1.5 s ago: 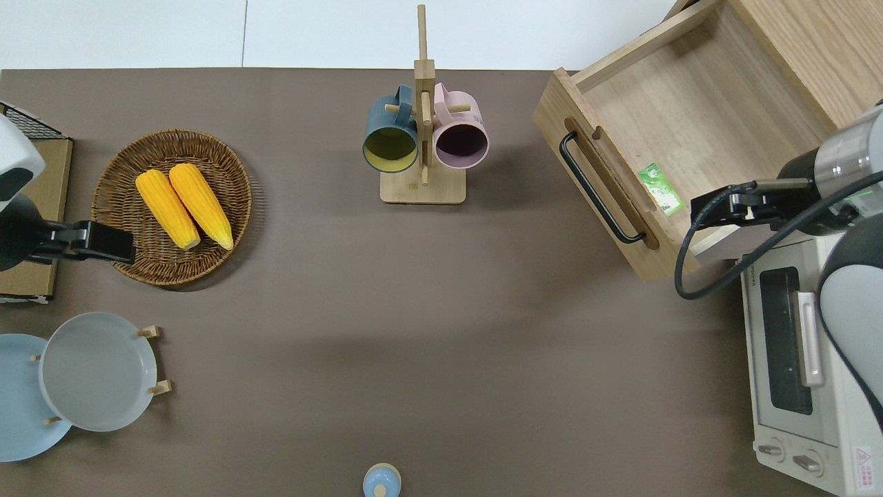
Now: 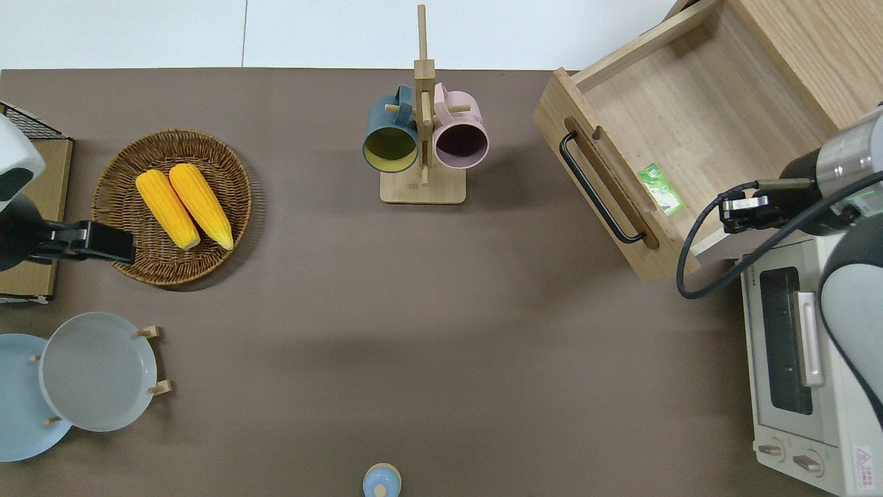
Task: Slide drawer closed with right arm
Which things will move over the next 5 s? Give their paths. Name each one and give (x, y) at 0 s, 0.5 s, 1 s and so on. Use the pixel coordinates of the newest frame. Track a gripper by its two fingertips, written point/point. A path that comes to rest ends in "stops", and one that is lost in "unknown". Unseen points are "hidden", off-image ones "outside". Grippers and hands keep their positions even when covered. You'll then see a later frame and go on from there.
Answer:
wooden drawer with black handle: (693, 133) (693, 133) (693, 133) (693, 133) (693, 133) (693, 133) (693, 133) (693, 133) (710, 122) (736, 106) (765, 88)
right gripper: (720, 208)/(720, 217) (732, 208)/(732, 217) (699, 213)/(699, 221) (590, 232)/(590, 240) (555, 230)/(555, 238) (560, 217)/(563, 224) (581, 202)/(584, 208) (592, 194)/(595, 201) (616, 179)/(619, 186) (646, 161)/(648, 167) (676, 144)/(679, 151)

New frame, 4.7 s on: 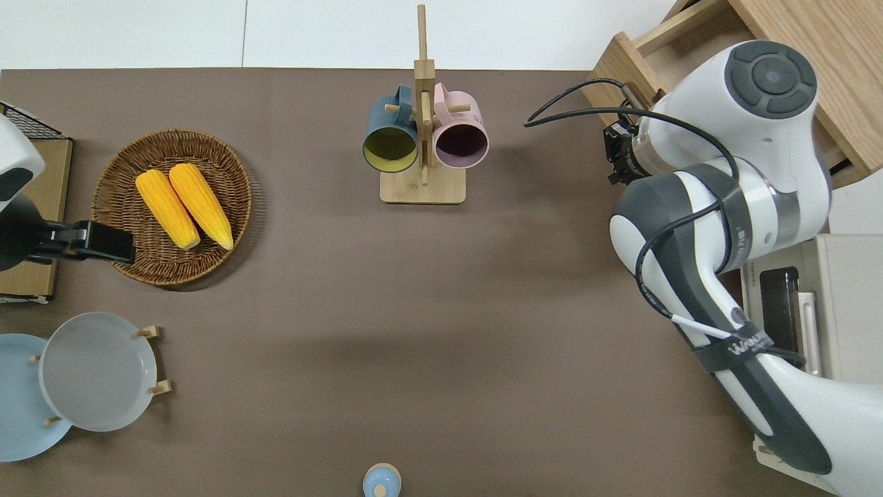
wooden drawer with black handle: (748, 98) (780, 80) (808, 63) (824, 54) (831, 50) stops
right gripper: (660, 152)/(662, 159) (691, 137)/(693, 144) (716, 124)/(719, 131) (728, 117)/(731, 124) (731, 113)/(734, 120) (700, 124)/(703, 130) (669, 134)/(672, 141) (645, 148)/(647, 155) (651, 175)/(652, 182) (671, 193)/(672, 200) (677, 194)/(677, 203)

